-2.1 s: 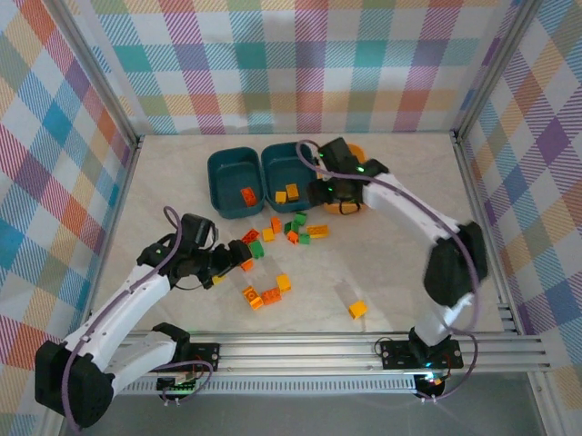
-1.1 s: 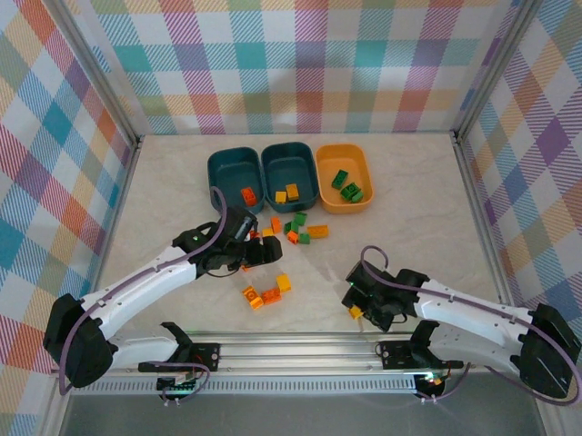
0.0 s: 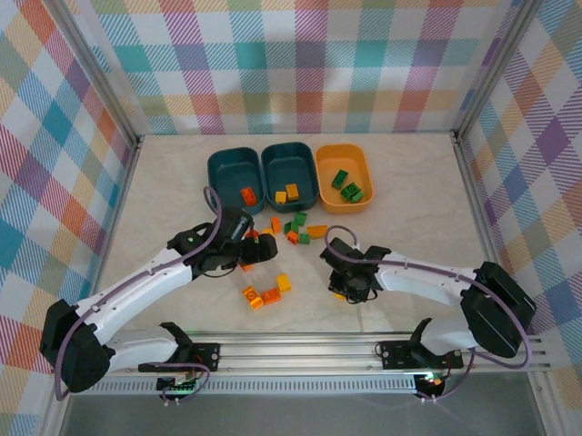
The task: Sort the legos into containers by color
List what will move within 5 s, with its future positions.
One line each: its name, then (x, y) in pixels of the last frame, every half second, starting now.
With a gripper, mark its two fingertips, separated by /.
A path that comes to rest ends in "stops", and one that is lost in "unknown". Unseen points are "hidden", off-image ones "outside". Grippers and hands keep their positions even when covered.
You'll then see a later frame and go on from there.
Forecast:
yellow square brick: (341, 293) (310, 234) (285, 187) hidden hidden (275, 167) (275, 167) hidden hidden hidden hidden
orange brick: (276, 224) (276, 224) (276, 224) (276, 224) (276, 225) (276, 226) (271, 223) (251, 199) stops
robot's left gripper: (241, 255)/(270, 248) (211, 268)/(234, 248) (218, 275)/(240, 255) (222, 277)/(243, 259) (203, 268)/(225, 248) (203, 271)/(224, 251) (200, 271)/(223, 251) (205, 265)/(219, 241) (211, 262)/(223, 238) (213, 268)/(226, 246) (213, 276)/(226, 253)
robot's right gripper: (336, 287)/(345, 291) (297, 194)/(305, 197) (279, 181)/(291, 182) (291, 194)/(302, 194) (268, 216)/(281, 213) (269, 220)/(280, 218) (269, 226)/(276, 224) (243, 182)/(250, 180) (246, 188)/(260, 185) (242, 181)/(258, 177) (244, 195)/(260, 193)

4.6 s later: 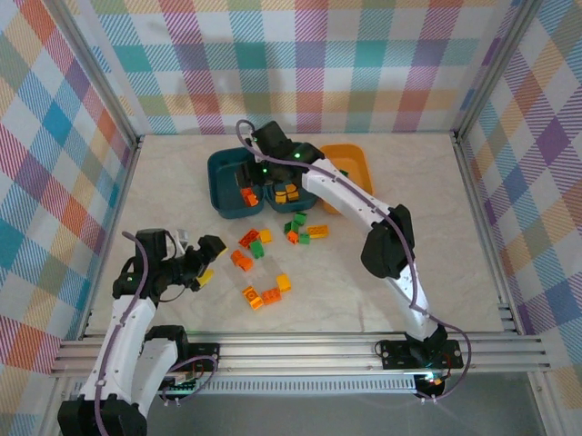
orange brick: (252, 198) (253, 200) hidden (227, 200) (227, 200) (227, 200) (227, 200) (227, 200) (227, 200) hidden (227, 200)
yellow stepped brick: (253, 297) (253, 297) (253, 297) (253, 297) (253, 297) (253, 297) (258, 297) (263, 290) (267, 262) (285, 218) (291, 189)
orange studded brick: (271, 296) (271, 296) (271, 296) (271, 296) (271, 296) (271, 296) (275, 296) (287, 294) stops
robot's left gripper: (213, 270)/(227, 248) (213, 276)/(226, 253) (214, 278)/(227, 254) (223, 289)/(239, 270) (233, 311)/(253, 289) (237, 309)/(256, 288) (252, 295)/(264, 283) (256, 289)/(264, 283) (260, 259)/(269, 254) (281, 205)/(289, 201) (286, 181)/(293, 177)
robot's right gripper: (242, 179)/(258, 175) (243, 197)/(259, 194) (226, 204)/(241, 201) (254, 197)/(270, 195) (314, 243)/(332, 241) (328, 234)/(346, 234) (334, 241)/(353, 241) (346, 247)/(365, 247) (349, 251)/(368, 251) (353, 254)/(371, 255) (354, 252)/(374, 254)

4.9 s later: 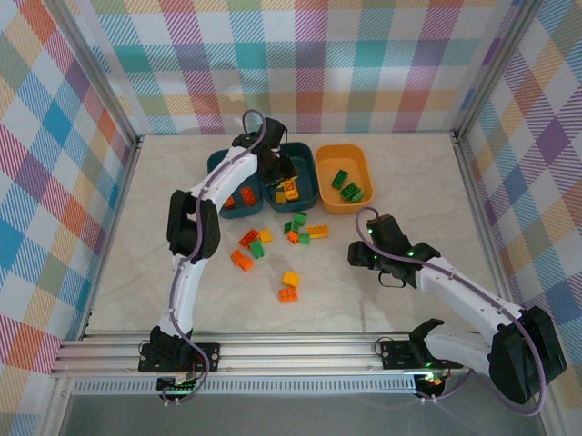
orange studded brick: (287, 294) (287, 294) (287, 294) hidden hidden hidden hidden hidden (236, 191) stops
robot's left gripper: (285, 182)/(292, 178) (282, 177)/(298, 168) (270, 229)/(296, 222) (276, 297)/(306, 295) (273, 298)/(300, 296) (279, 297)/(297, 296) (280, 289)/(295, 290) (240, 219)/(254, 214) (231, 181)/(242, 175) (230, 188)/(247, 180) (206, 192)/(235, 176)
robot's right gripper: (354, 253)/(374, 254) (356, 253)/(377, 255) (359, 253)/(383, 257) (371, 253)/(399, 263) (373, 256)/(402, 267) (373, 256)/(400, 267) (371, 257)/(398, 267) (362, 250)/(388, 260) (353, 244)/(379, 253) (351, 243)/(374, 251) (312, 259)/(336, 261)

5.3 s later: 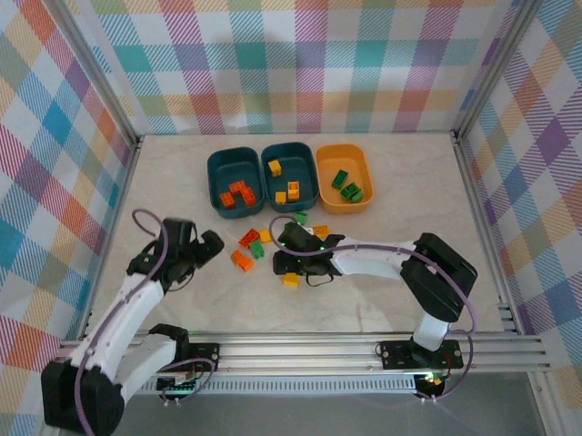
yellow square brick: (291, 279) hidden hidden hidden hidden hidden hidden (286, 183) (281, 187) stops
robot's left gripper: (190, 264)/(216, 243) (189, 274)/(214, 252) (193, 274)/(217, 253) (195, 274)/(219, 253) (198, 276)/(222, 254) (207, 278)/(231, 257) (211, 276)/(235, 256) (212, 274)/(238, 254) (214, 270)/(240, 251) (226, 268)/(250, 255) (235, 271)/(254, 260)
robot's right gripper: (281, 264)/(306, 264) (269, 278)/(294, 275) (272, 287)/(293, 281) (281, 283)/(290, 279) (280, 274)/(290, 271) (295, 217)/(304, 216) (284, 174)/(293, 173) (279, 177)/(288, 176) (273, 177)/(290, 175) (303, 183)/(320, 183) (323, 230)/(341, 230)

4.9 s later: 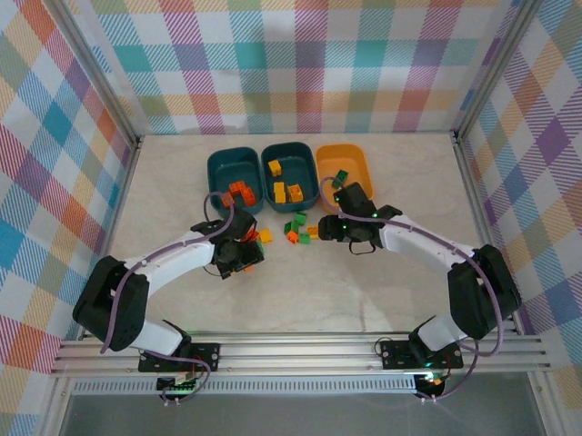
orange brick: (246, 263) hidden hidden hidden (246, 183) (248, 180) stops
robot's left gripper: (235, 270)/(256, 260) (238, 271)/(251, 262) (243, 265)/(252, 259) (236, 194)/(244, 188) (240, 191)/(252, 183) (219, 200)/(242, 183) (203, 271)/(225, 250) (203, 272)/(225, 250) (206, 272)/(228, 251) (207, 272)/(229, 250) (212, 273)/(235, 253)
robot's right gripper: (323, 230)/(340, 231) (324, 230)/(341, 231) (325, 233)/(343, 234) (327, 233)/(345, 234) (331, 238)/(350, 239) (305, 240)/(324, 238) (297, 235)/(313, 233) (299, 235)/(311, 234) (302, 238)/(314, 237) (308, 241)/(319, 240) (312, 226)/(323, 226)

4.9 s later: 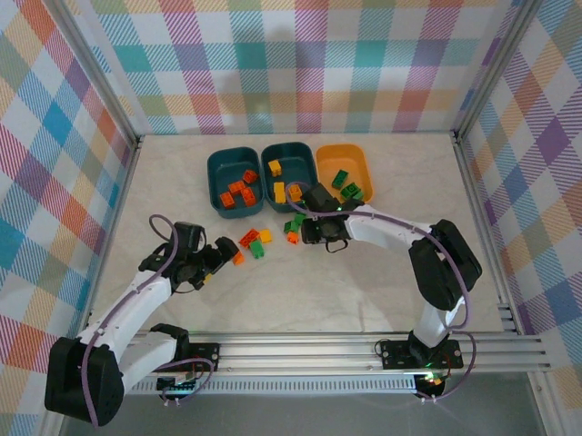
orange brick: (237, 257) (237, 257) (237, 257) (237, 257) (236, 257) (235, 257) hidden (246, 178) stops
green square brick: hidden hidden (343, 174) (347, 164) stops
robot's left gripper: (211, 273)/(234, 252) (215, 271)/(238, 251) (220, 268)/(244, 248) (225, 263)/(247, 247) (234, 264)/(243, 257) (231, 259)/(238, 254) (237, 242)/(244, 237) (244, 183)/(249, 178) (241, 184)/(255, 172) (234, 207)/(252, 191) (225, 233)/(244, 216)
robot's right gripper: (309, 234)/(320, 233) (335, 174)/(346, 176) (338, 165)/(355, 169) (353, 199)/(373, 203) (364, 228)/(385, 233) (365, 225)/(386, 230) (362, 227)/(382, 231) (349, 236)/(369, 241) (327, 226)/(349, 226) (310, 221)/(328, 217) (299, 237)/(316, 231)

